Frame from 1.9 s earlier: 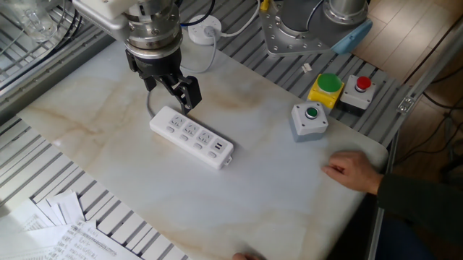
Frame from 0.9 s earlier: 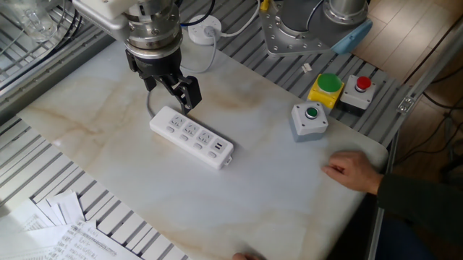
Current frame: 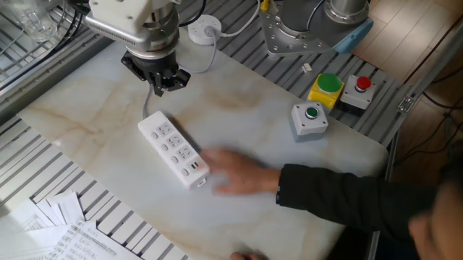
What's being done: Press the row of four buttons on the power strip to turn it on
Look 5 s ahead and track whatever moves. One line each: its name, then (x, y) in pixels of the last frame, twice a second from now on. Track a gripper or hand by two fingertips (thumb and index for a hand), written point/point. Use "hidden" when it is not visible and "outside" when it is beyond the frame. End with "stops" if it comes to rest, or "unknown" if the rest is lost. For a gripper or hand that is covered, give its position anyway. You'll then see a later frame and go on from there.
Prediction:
white power strip: (174, 149) (182, 139) (187, 133) (181, 140) (193, 127) (178, 139) (151, 156) (156, 151) (166, 145) stops
human hand on the left: (256, 256)/(233, 255) (217, 190)/(197, 190) (214, 176)/(194, 175) (228, 186)/(202, 178) (222, 173)/(211, 169) (214, 174)/(208, 170) (203, 179)/(199, 176) (188, 182)/(181, 181) (211, 177)/(199, 176) (258, 178)/(247, 173) (266, 179)/(256, 173)
human hand on the right: (213, 190)/(201, 154) (224, 148)/(219, 133) (227, 140)/(223, 130) (226, 142)/(221, 132) (225, 145)/(224, 116) (221, 158)/(216, 129) (217, 168)/(207, 146) (220, 152)/(214, 137) (222, 141)/(221, 133) (223, 156)/(227, 148) (224, 161)/(228, 152)
gripper: (161, 91)/(161, 91) (154, 94)/(154, 94) (145, 93)/(145, 93) (146, 91)/(146, 91) (147, 92)/(146, 92) (149, 104)/(148, 104) (154, 113)/(154, 113) (147, 123)/(147, 123) (141, 129)/(141, 129) (144, 131)/(144, 131) (146, 133)/(146, 133)

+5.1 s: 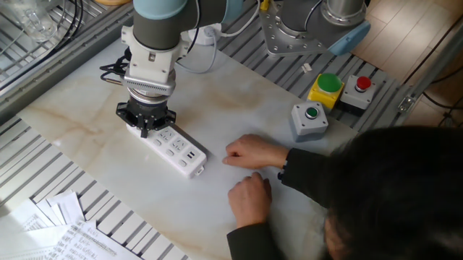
white power strip: (166, 145) (166, 145) (168, 143) (168, 143) (151, 137) (151, 137) (151, 137) (149, 136) (156, 131) (169, 136) (172, 138)
human hand on the left: (266, 179)/(256, 173) (266, 179)/(256, 173) (250, 172)/(239, 168) (231, 169)/(215, 164) (230, 170)/(209, 162) (229, 170)/(210, 162) (228, 170)/(209, 162) (226, 170)/(207, 164) (226, 167)/(204, 157) (229, 166)/(211, 155) (230, 165)/(214, 157)
gripper: (145, 134)/(145, 134) (144, 138)/(144, 138) (147, 134)/(147, 134) (154, 130)/(153, 130) (154, 137)/(154, 137) (145, 137)/(144, 137) (141, 139)/(141, 139) (146, 140)/(145, 140) (148, 134)/(147, 134) (157, 137)/(157, 137) (164, 140)/(164, 140)

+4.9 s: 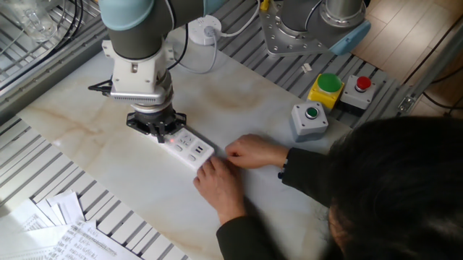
white power strip: (175, 138) (159, 136) stops
human hand on the left: (231, 165)/(214, 157) (227, 163)/(212, 157) (226, 162)/(212, 157) (226, 162)/(212, 157) (227, 162)/(213, 157) (227, 162)/(215, 157) (227, 162)/(215, 157) (227, 162)/(215, 157) (226, 162)/(214, 157) (222, 162)/(207, 157) (210, 165)/(182, 155)
gripper: (162, 140)/(162, 140) (169, 143)/(168, 143) (163, 144)/(163, 144) (160, 147)/(160, 147) (162, 138)/(161, 138) (165, 140)/(164, 140) (172, 151)/(172, 151) (171, 158)/(170, 158) (170, 134)/(170, 134) (158, 123)/(158, 123) (145, 120)/(144, 120)

